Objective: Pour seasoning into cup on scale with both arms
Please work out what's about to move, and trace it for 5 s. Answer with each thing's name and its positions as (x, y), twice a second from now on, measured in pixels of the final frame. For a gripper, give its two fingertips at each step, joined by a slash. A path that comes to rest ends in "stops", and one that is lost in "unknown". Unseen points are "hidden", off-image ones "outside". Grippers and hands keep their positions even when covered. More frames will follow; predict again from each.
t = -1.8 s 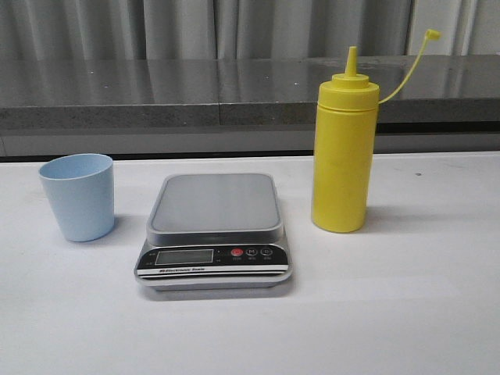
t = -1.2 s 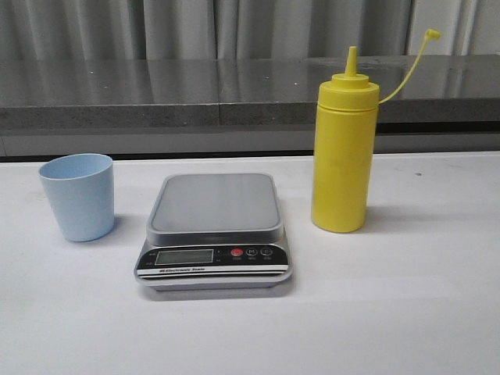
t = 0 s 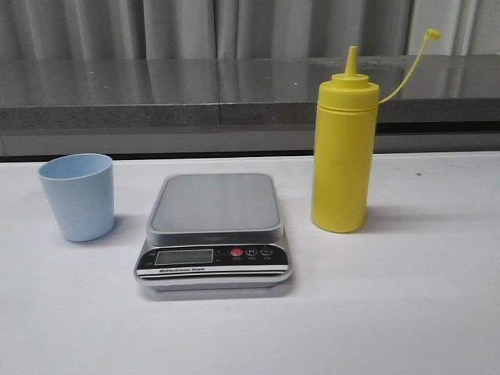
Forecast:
light blue plastic cup: (79, 197) (79, 197) (79, 197) (79, 197) (79, 197) (91, 165) (123, 131) (203, 128) (204, 148) (205, 165) (205, 165)
robot's left gripper: outside outside (3, 88)/(37, 84) (42, 161)/(74, 158) (50, 182)/(75, 179) (62, 180)/(64, 180) (101, 104)/(102, 103) (190, 120)/(191, 120) (189, 133)/(198, 134) (192, 93)/(205, 93) outside

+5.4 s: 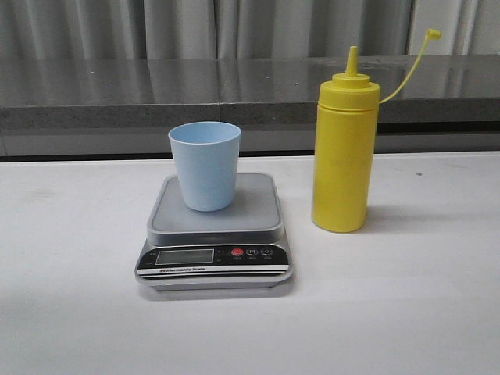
yellow squeeze bottle: (345, 149) (345, 149) (345, 149) (345, 149) (345, 149) (345, 149) (345, 149) (345, 149) (345, 149) (344, 141) (342, 128)
robot's right gripper: outside outside outside outside outside (466, 64)/outside (377, 104)/(433, 99) (355, 148)/(408, 143) (339, 147)/(390, 147) (314, 140)/(360, 143) (309, 139)/(345, 141)

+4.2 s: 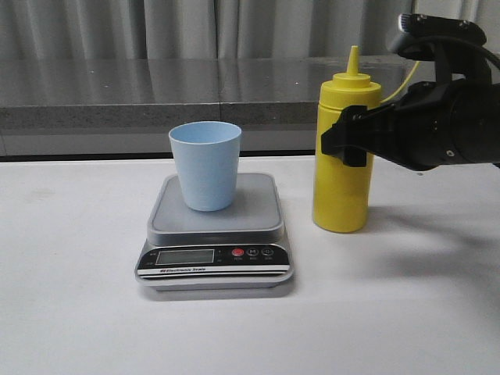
yellow squeeze bottle: (345, 149) (343, 136) (342, 123) (341, 110) (335, 106) (324, 109) (318, 86) (315, 72) (329, 46) (361, 51) (366, 91)
robot's right gripper: (329, 144)/(379, 144) (307, 139)/(352, 142) (308, 139)/(344, 141) (304, 115)/(338, 101) (307, 127)/(320, 92) (305, 138)/(298, 97) (303, 116)/(290, 74) (298, 90)/(277, 51) (301, 73)/(297, 27) (332, 46)/(358, 11) (323, 86)/(361, 68)

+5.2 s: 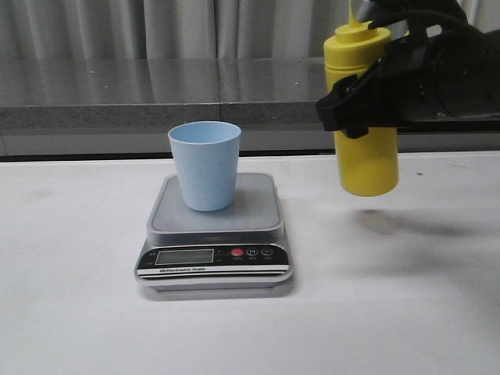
yellow squeeze bottle: (362, 106) (360, 122) (358, 139) (358, 150) (363, 154) stops
robot's right gripper: (323, 107)/(361, 92) (321, 133)/(358, 126) (320, 144)/(357, 138) (322, 154)/(361, 148) (338, 126)/(381, 119) (365, 132)/(412, 125) (438, 110)/(458, 108) outside outside stops

